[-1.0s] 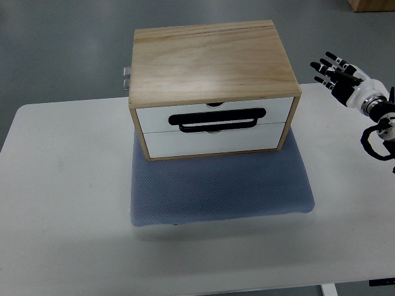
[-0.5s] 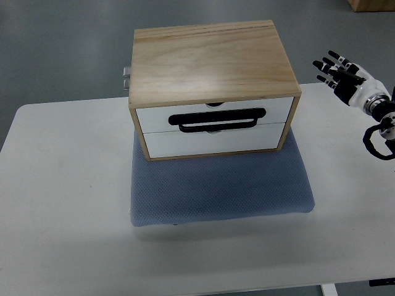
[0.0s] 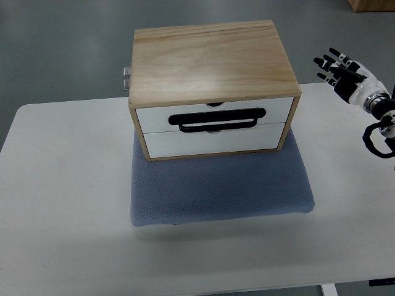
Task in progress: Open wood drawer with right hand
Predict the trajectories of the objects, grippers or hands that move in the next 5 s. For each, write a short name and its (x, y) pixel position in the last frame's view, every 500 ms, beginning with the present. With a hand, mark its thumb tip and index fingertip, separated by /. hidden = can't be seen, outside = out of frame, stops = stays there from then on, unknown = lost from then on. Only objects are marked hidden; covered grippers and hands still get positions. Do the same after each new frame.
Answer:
black and white robot hand: (315, 60)/(330, 49) (318, 58)/(335, 47) (320, 56)/(335, 45) (330, 43)/(344, 29) (341, 26)/(355, 10) outside (274, 50)/(246, 14) (257, 99)/(215, 55) (251, 142)/(207, 106) (239, 149)/(202, 111) (235, 154)/(200, 116)

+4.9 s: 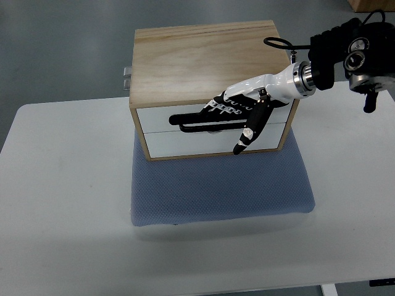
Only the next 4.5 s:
white-fronted wooden drawer with black handle: (215, 113) (215, 116) (216, 123) (219, 131) (220, 136) stops
black and white robot hand: (235, 153)/(199, 115) (238, 160)/(203, 122) (245, 173)/(206, 134) (254, 186)/(210, 149) (264, 197)/(214, 161) (267, 184)/(214, 147) (257, 116)/(211, 70) outside outside (314, 1)/(328, 0)

